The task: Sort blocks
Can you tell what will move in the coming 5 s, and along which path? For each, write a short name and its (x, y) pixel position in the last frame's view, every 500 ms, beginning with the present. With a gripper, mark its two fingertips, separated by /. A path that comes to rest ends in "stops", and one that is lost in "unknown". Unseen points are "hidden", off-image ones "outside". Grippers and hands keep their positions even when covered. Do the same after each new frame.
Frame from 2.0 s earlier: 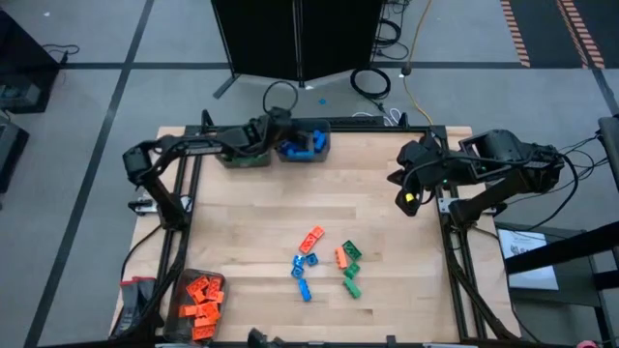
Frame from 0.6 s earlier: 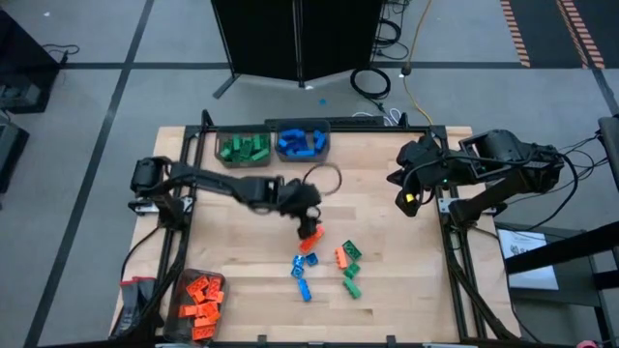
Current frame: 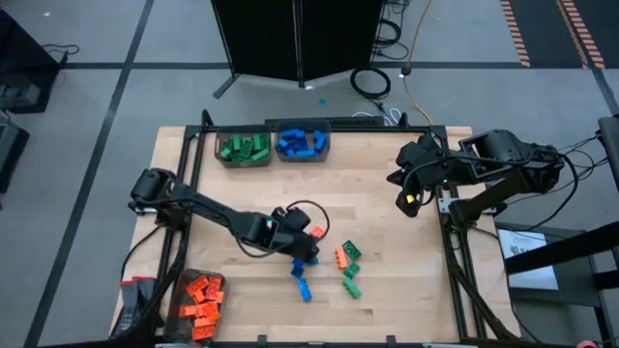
long orange brick: hidden (309, 242) (309, 238) (282, 237) (229, 268) hidden hidden hidden hidden (192, 290) (192, 290)
small blue brick: (311, 259) hidden (336, 304) stops
robot's left gripper: (305, 223)/(317, 237) (303, 236)/(315, 248) (305, 238)/(310, 243) (291, 229)/(295, 235) (222, 275)/(226, 282) (192, 293)/(197, 300) (190, 289)/(201, 306) (241, 251)/(256, 265) (299, 210)/(313, 224) (313, 218)/(326, 232) (312, 228)/(322, 238)

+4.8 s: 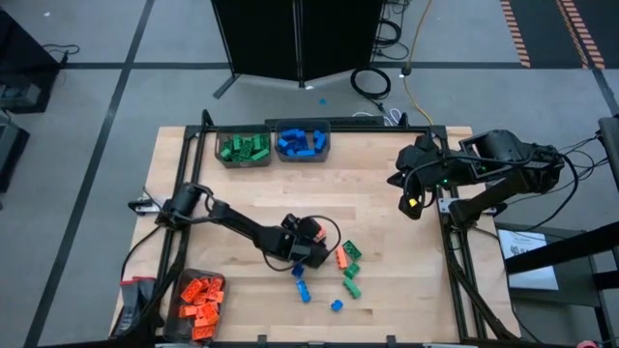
small orange brick: (319, 233) (319, 232) (308, 222) (261, 248) (209, 287) (185, 324) hidden hidden (182, 323) stops
robot's left gripper: (312, 225)/(324, 238) (316, 232)/(321, 237) (314, 218)/(319, 224) (253, 237)/(258, 244) (208, 284)/(212, 292) (177, 330)/(180, 338) (177, 322)/(181, 331) (180, 319)/(188, 336) (254, 252)/(265, 265) (308, 281)/(305, 300) (311, 275)/(304, 292)

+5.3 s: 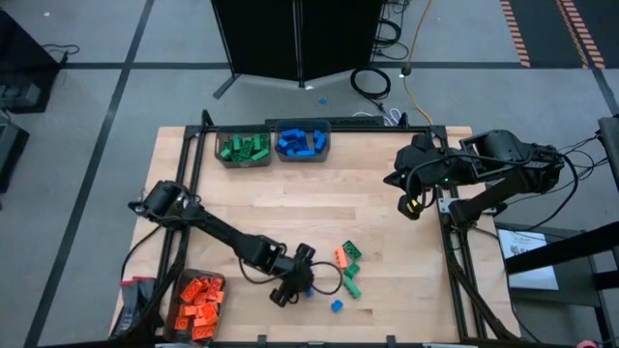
long blue brick: (305, 289) (306, 287) (315, 267) (322, 204) (317, 141) stops
robot's left gripper: (312, 275)/(304, 290) (310, 282)/(305, 290) (317, 272)/(314, 277) (323, 201)/(324, 206) (314, 138)/(318, 140) (312, 138)/(316, 140) (309, 135)/(315, 138) (329, 161)/(334, 170) (312, 247)/(309, 260) (309, 261)/(307, 275) (306, 267)/(305, 282)

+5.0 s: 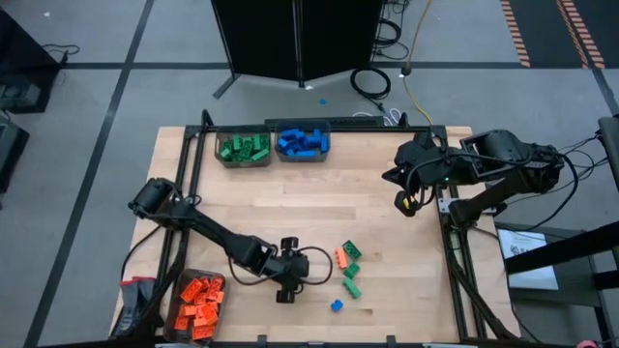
robot's left gripper: (306, 267)/(305, 282) (303, 270)/(302, 284) (293, 270)/(294, 284) (283, 271)/(287, 285) (280, 277)/(281, 289) (279, 275)/(280, 281) (282, 256)/(283, 259) (256, 268)/(256, 277) (256, 258)/(258, 277) (260, 255)/(261, 273) (260, 258)/(261, 270)

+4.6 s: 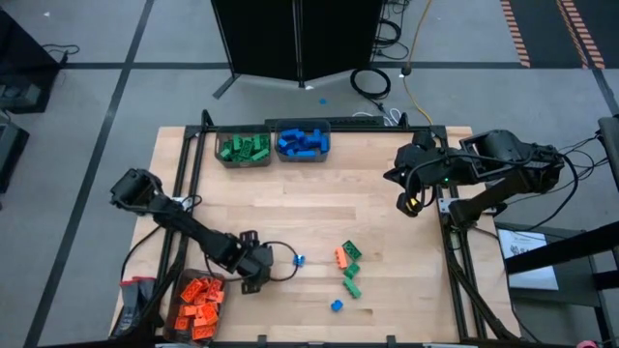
robot's left gripper: (262, 255)/(263, 274) (260, 259)/(261, 268) (278, 233)/(280, 240) (304, 152)/(309, 156) (300, 121)/(306, 124) (301, 129)/(311, 136) (313, 163)/(317, 176) (310, 232)/(303, 250) (307, 254)/(301, 271) (307, 256)/(301, 273) (299, 252)/(295, 269)

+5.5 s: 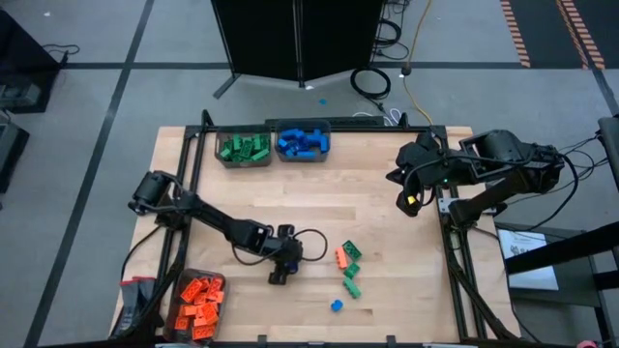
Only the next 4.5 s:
small blue brick: (294, 263) hidden hidden hidden (304, 138) hidden (306, 141) stops
robot's left gripper: (293, 255)/(290, 270) (294, 257)/(293, 265) (304, 206)/(305, 213) (312, 143)/(317, 148) (300, 132)/(308, 139) (319, 160)/(325, 173) (335, 221)/(328, 239) (349, 241)/(338, 258) (354, 256)/(339, 269) (349, 260)/(335, 271)

